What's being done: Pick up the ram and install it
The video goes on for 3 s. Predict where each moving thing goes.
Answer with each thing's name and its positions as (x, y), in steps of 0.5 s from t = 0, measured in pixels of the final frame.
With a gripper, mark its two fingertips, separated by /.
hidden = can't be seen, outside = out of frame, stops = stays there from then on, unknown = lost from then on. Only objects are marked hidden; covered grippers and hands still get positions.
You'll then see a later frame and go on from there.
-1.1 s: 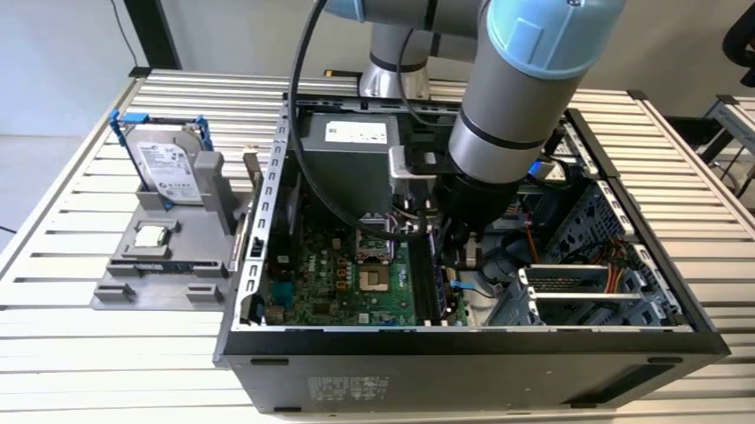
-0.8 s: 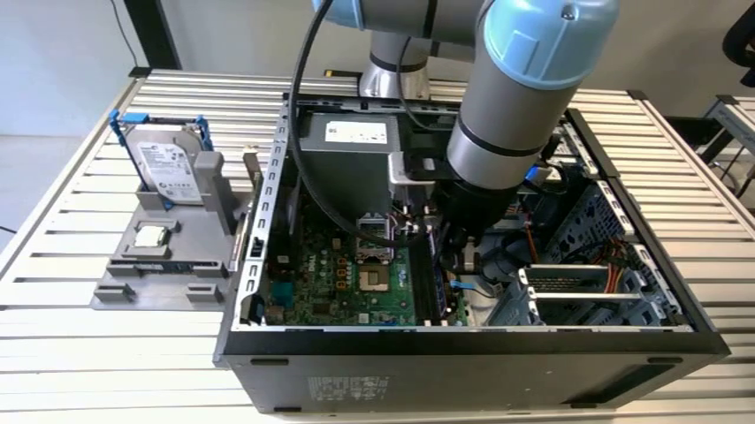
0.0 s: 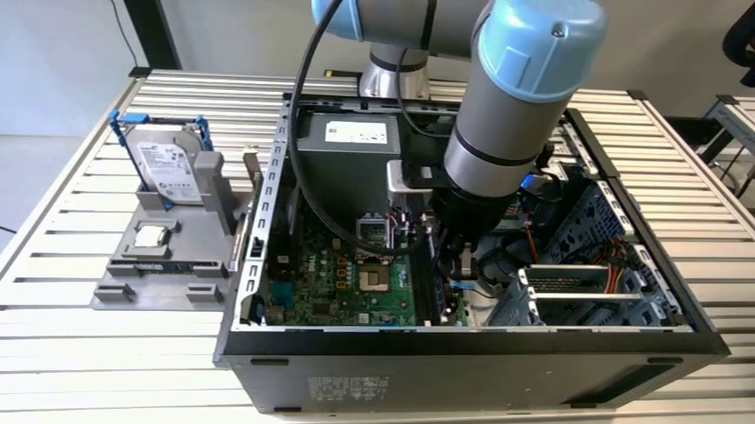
gripper: (440, 270)/(440, 270) (440, 266)/(440, 266) (444, 257)/(444, 257) (448, 246)/(448, 246) (452, 235)/(452, 235) (457, 223)/(457, 223) (458, 219)/(458, 219)

